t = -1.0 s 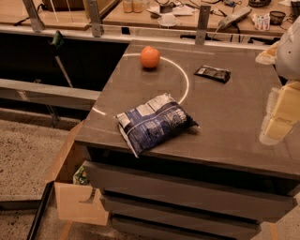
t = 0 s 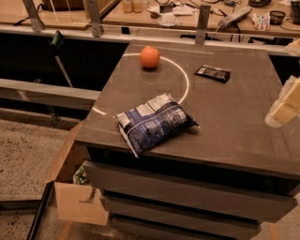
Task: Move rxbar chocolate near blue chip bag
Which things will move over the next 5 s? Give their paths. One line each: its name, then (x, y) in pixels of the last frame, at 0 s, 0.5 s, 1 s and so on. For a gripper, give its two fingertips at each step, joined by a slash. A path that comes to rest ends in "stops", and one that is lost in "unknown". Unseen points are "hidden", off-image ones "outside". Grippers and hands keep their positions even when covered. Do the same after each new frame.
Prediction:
black chocolate rxbar: (213, 74) (213, 74) (213, 74) (213, 74) (213, 74) (213, 74) (213, 74) (213, 74) (213, 74) (215, 71) (223, 64)
robot gripper with yellow fingers: (270, 122)/(287, 49) (266, 110)/(287, 46) (262, 97)/(287, 43) (256, 88)/(283, 43) (244, 86)/(269, 46) (231, 84)/(255, 49) (220, 83)/(241, 53) (216, 83)/(233, 57) (211, 79)/(221, 64) (214, 74)/(219, 63) (223, 67)/(227, 55)

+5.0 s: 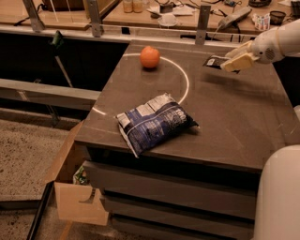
black chocolate rxbar: (223, 64) (235, 60) (244, 60) (241, 64) (230, 82) (222, 97) (215, 105) (209, 113) (201, 118) (202, 120) (202, 123)
robot gripper with yellow fingers: (223, 67)/(227, 55) (236, 63)/(239, 50) (245, 64)/(248, 49) (241, 68)/(247, 53) (230, 86)/(236, 71) (222, 100)/(227, 86) (215, 109)/(220, 94) (208, 117)/(213, 102) (201, 121)/(206, 107) (208, 123)/(223, 93) (216, 125)/(241, 80)

